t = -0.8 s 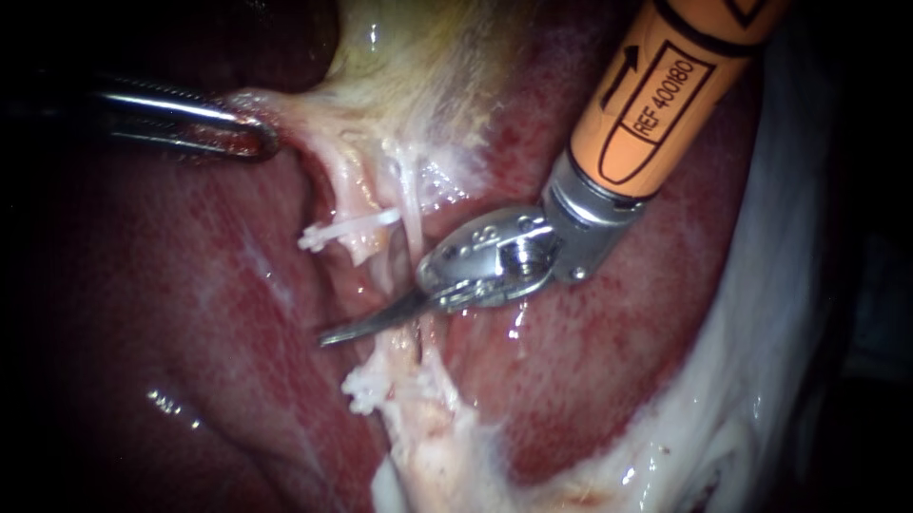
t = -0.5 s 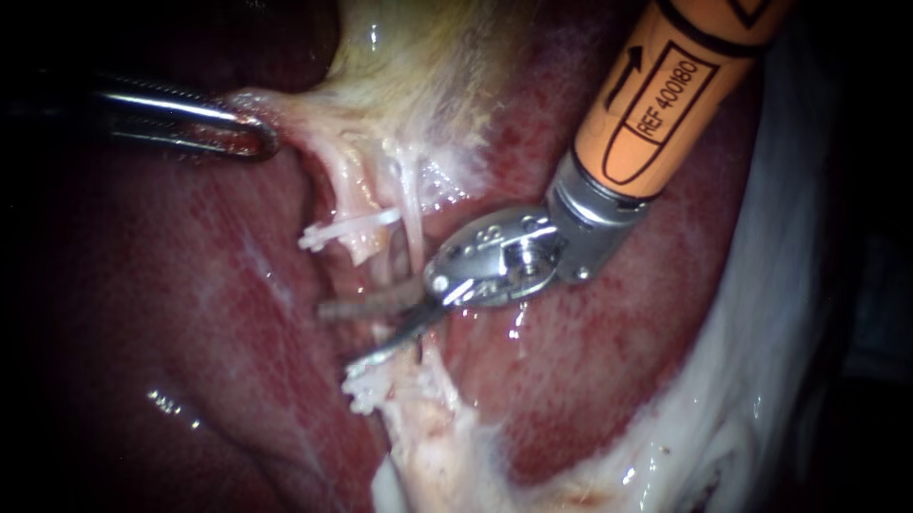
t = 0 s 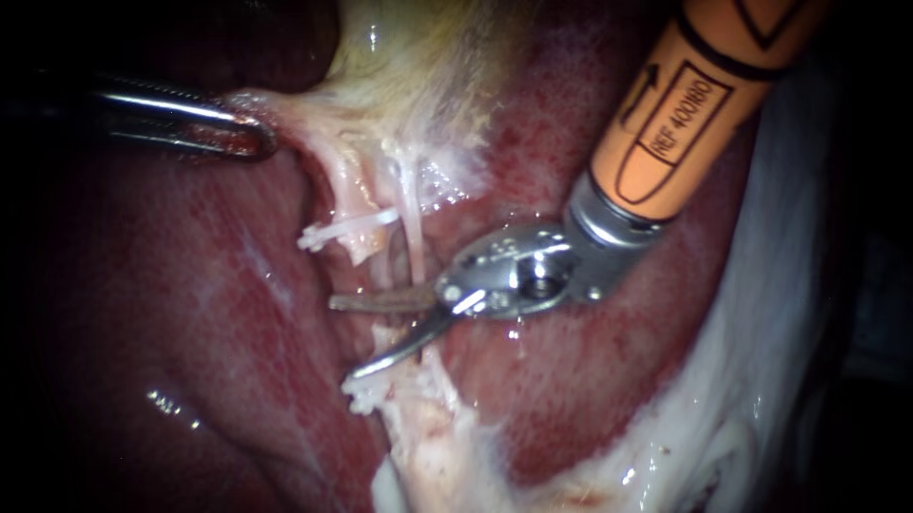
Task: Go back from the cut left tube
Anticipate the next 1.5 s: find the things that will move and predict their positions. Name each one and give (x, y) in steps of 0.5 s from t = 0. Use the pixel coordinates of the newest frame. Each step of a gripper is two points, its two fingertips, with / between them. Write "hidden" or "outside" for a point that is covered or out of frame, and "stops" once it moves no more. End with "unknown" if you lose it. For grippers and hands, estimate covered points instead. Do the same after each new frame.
yellow-green gallbladder with clipped duct: (402, 91) (402, 91) (409, 97) (422, 109)
left gripper: (272, 135)/(267, 151) (272, 137)/(267, 152) (284, 149)/(278, 164) (312, 177)/(305, 193)
right gripper: (331, 302)/(347, 378) (506, 288)/(515, 378) (568, 249)/(573, 338) (585, 243)/(588, 334)

